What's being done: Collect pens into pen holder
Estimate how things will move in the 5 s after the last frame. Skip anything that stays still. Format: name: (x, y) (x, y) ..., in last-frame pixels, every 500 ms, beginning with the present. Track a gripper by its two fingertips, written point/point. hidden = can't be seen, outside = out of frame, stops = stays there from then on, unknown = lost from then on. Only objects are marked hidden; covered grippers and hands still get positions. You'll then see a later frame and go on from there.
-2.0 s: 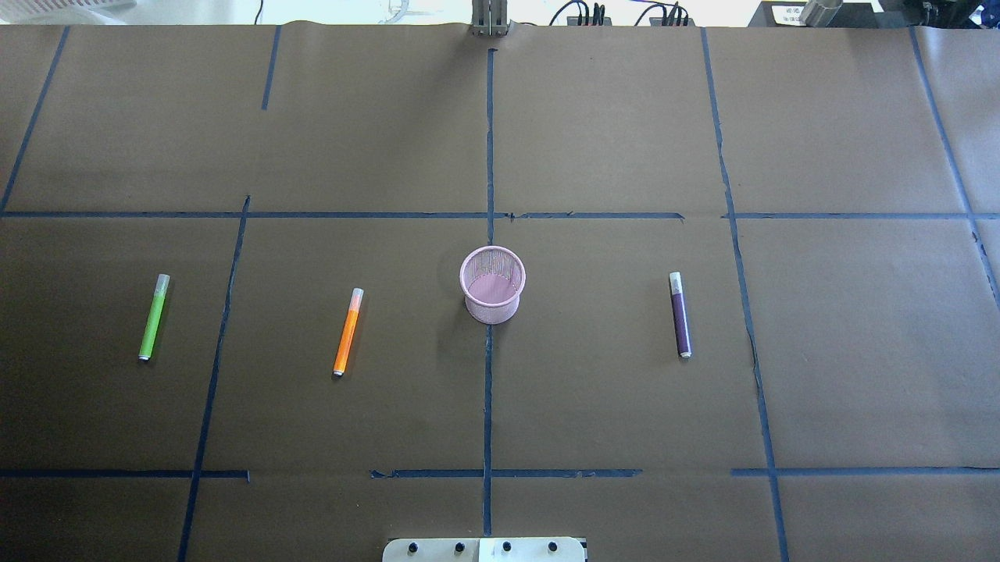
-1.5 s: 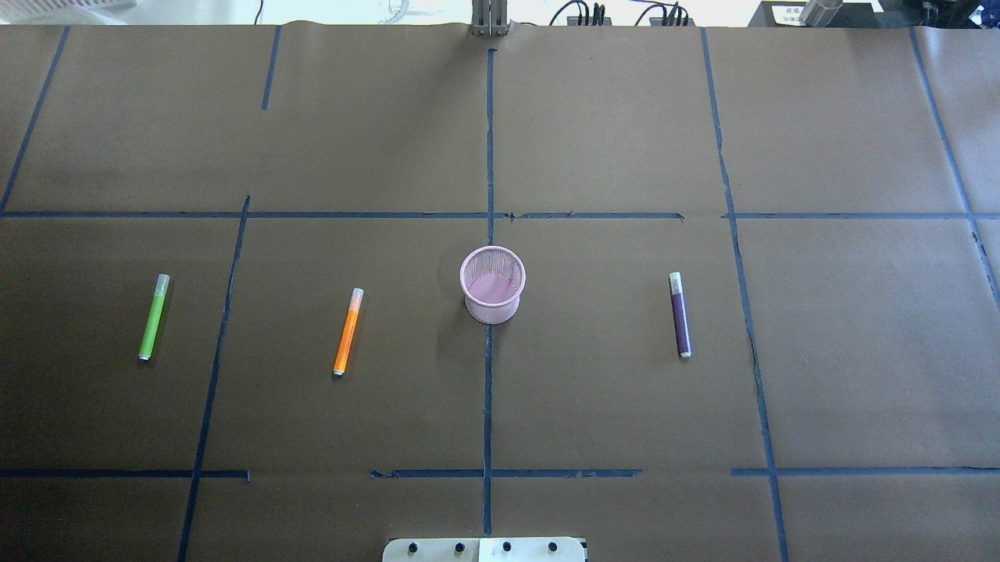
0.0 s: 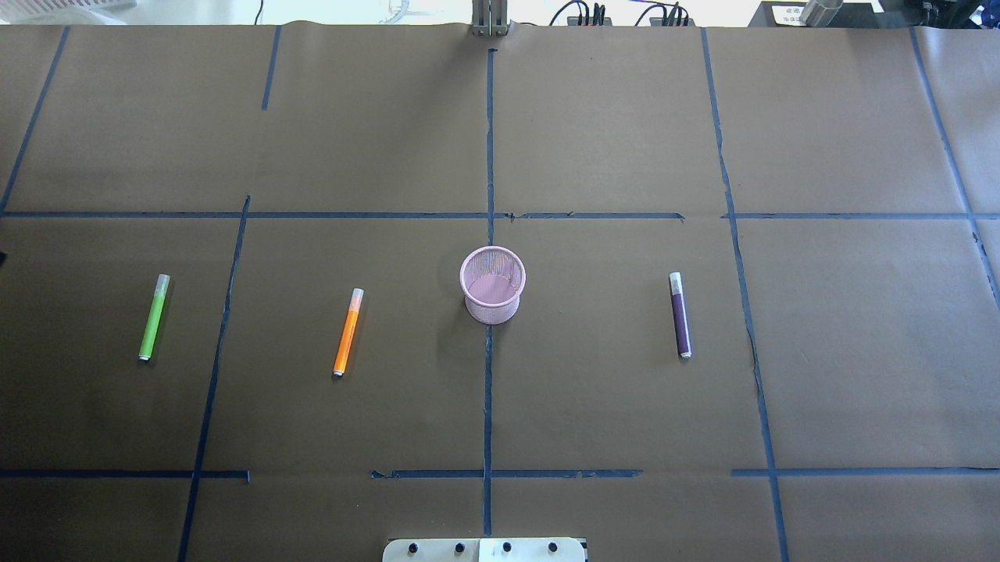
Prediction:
green pen: (155, 317) (155, 317) (155, 317) (155, 317) (155, 317) (154, 317) (152, 317) (213, 291) (309, 249) (391, 223) (440, 234)
robot's left gripper: outside/(1, 265) (62, 281)/(117, 288) (110, 292)/(165, 299) (124, 291)/(173, 296) (133, 295)/(177, 300) (150, 300)/(168, 302) (154, 301)/(165, 302) (191, 275)/(200, 277) (296, 221)/(306, 225) (406, 202)/(417, 205) (476, 221)/(488, 222)

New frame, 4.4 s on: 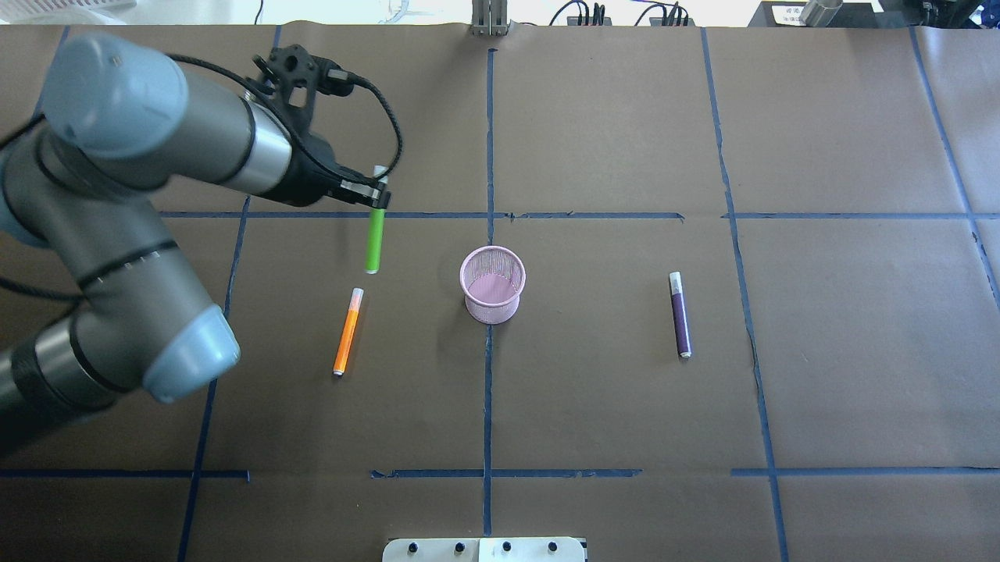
green pen: (377, 220) (426, 231) (475, 241) (490, 255) (486, 270) (483, 281) stops
robot's left gripper: (376, 200)/(386, 203) (465, 215)/(477, 217) (485, 226)/(497, 227) (473, 229)/(497, 231) (462, 218)/(524, 223) (427, 208)/(491, 214) (415, 209)/(479, 215) (414, 209)/(479, 215) (414, 210)/(478, 216) (408, 218)/(473, 225) (384, 230)/(449, 238)

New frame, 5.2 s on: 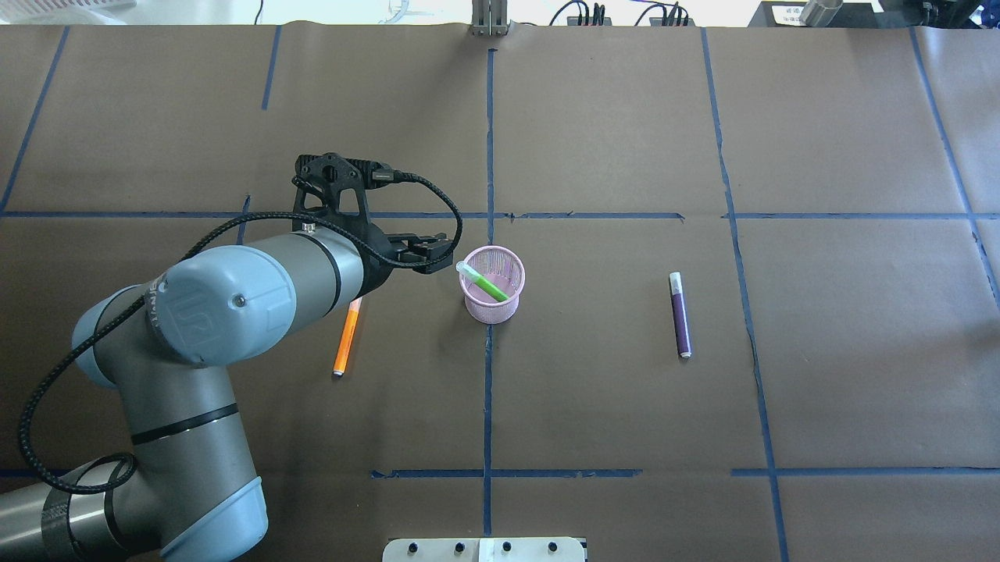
yellow pen: hidden hidden hidden hidden (894, 236) (749, 208) (614, 218) (525, 245) (510, 265) (499, 275) (501, 276)
robot's left gripper: (376, 232)/(441, 241) (369, 224)/(434, 239) (368, 222)/(434, 237) (356, 227)/(421, 246) (331, 241)/(393, 264) (297, 253)/(354, 283) (262, 261)/(318, 293) (252, 261)/(309, 292) stops
robot's right gripper: outside outside outside outside (887, 228)/(895, 225) (741, 198)/(750, 197) (595, 208)/(606, 208) (518, 234)/(530, 235) (509, 246)/(528, 248) (485, 241)/(543, 248) (529, 248)/(591, 256)

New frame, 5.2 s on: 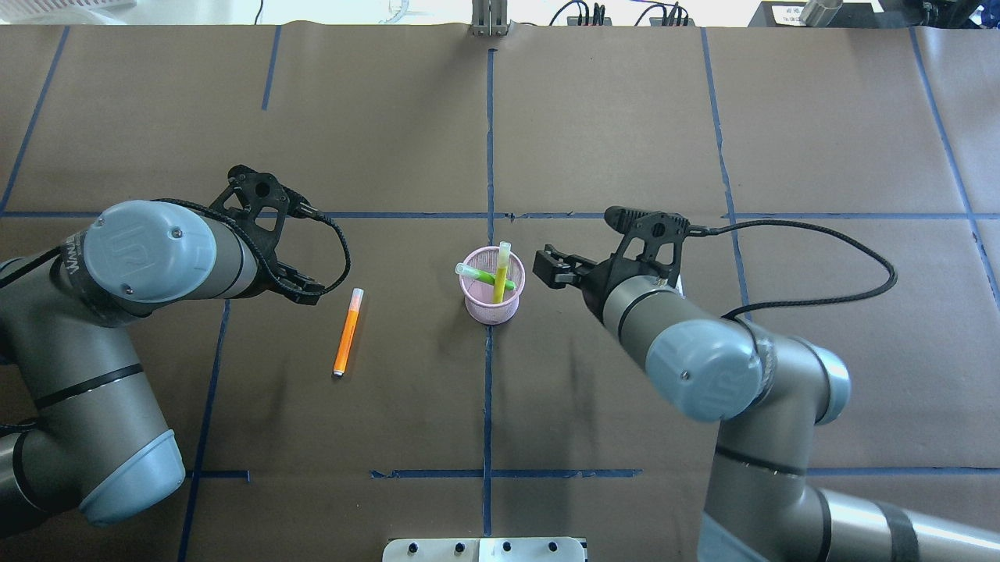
orange pen: (348, 333) (348, 333) (348, 333) (348, 333) (348, 333) (348, 333) (347, 333) (349, 322) (362, 289) (374, 256) (417, 253)
robot's left gripper: (250, 256)/(308, 285) (267, 279)/(324, 299) (289, 297)/(345, 311) (312, 295)/(368, 303) (318, 298)/(367, 304) (325, 313)/(367, 319) (329, 319)/(362, 323) (340, 322)/(352, 323) (350, 312)/(361, 314) (373, 244)/(384, 246) (437, 226)/(449, 226)
robot's right gripper: (550, 251)/(610, 259) (611, 240)/(668, 248) (685, 229)/(741, 240) (785, 242)/(841, 254) (802, 250)/(858, 261) (802, 248)/(858, 260) (803, 249)/(859, 261) (803, 248)/(859, 261) (806, 242)/(862, 255) (808, 235)/(864, 249) (807, 233)/(863, 247)

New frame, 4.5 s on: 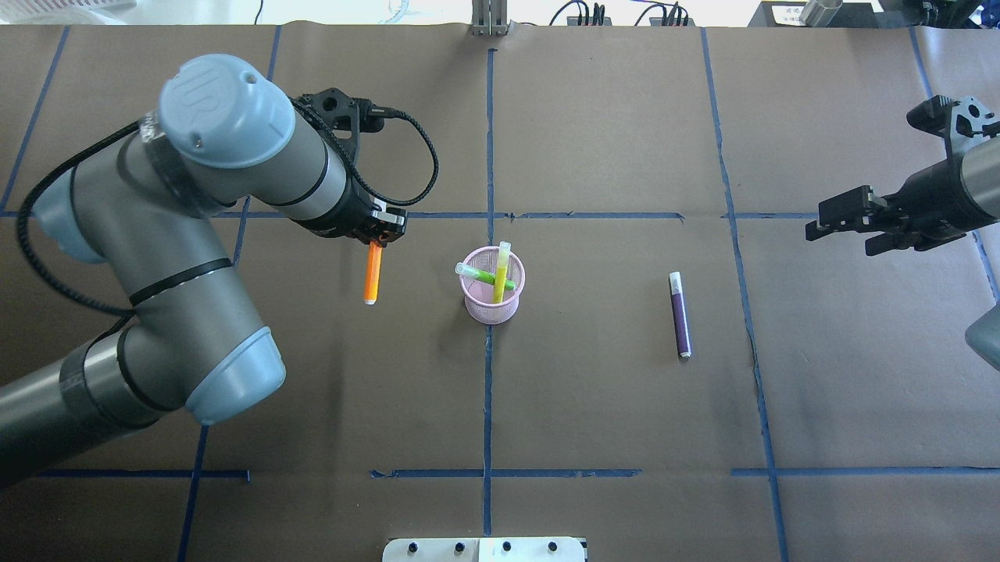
orange pen: (375, 254) (418, 253) (462, 252) (483, 247) (493, 258) (499, 270) stops
robot's left gripper: (374, 242)/(385, 244) (440, 227)/(452, 228) (469, 239)/(482, 239) (482, 225)/(494, 225) (465, 240)/(481, 241) (453, 240)/(510, 241) (413, 234)/(478, 236) (330, 259)/(389, 266) (252, 272)/(314, 291) (234, 276)/(298, 297) (232, 276)/(297, 297)
robot's right gripper: (808, 235)/(864, 249) (807, 233)/(863, 247) (808, 232)/(864, 246) (808, 232)/(864, 246) (809, 232)/(864, 246) (790, 242)/(846, 255) (704, 281)/(760, 291) (652, 308)/(710, 318) (657, 298)/(708, 299) (662, 295)/(704, 295) (659, 303)/(697, 304)

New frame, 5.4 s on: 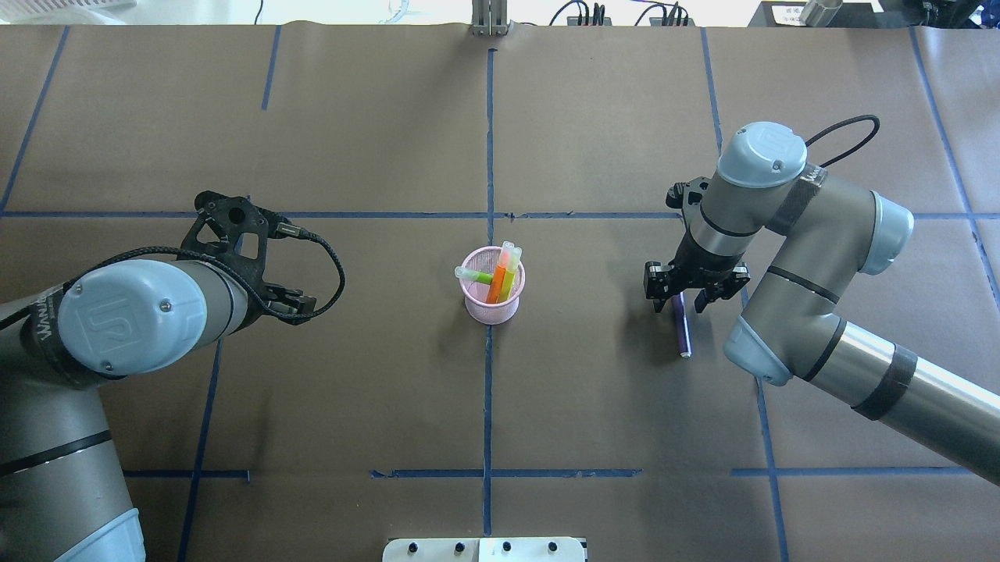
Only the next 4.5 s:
purple pen: (680, 315) (680, 315) (677, 306) (643, 287) (596, 277) (549, 266) (517, 260) (516, 262) (511, 274) hidden
robot's right gripper: (658, 310)/(695, 310) (667, 312)/(687, 312) (668, 304)/(679, 305) (636, 284)/(647, 286) (558, 272)/(571, 276) (520, 248)/(532, 252) (516, 253)/(528, 257) (512, 253)/(525, 256) (506, 263)/(525, 266) (473, 266)/(535, 279)

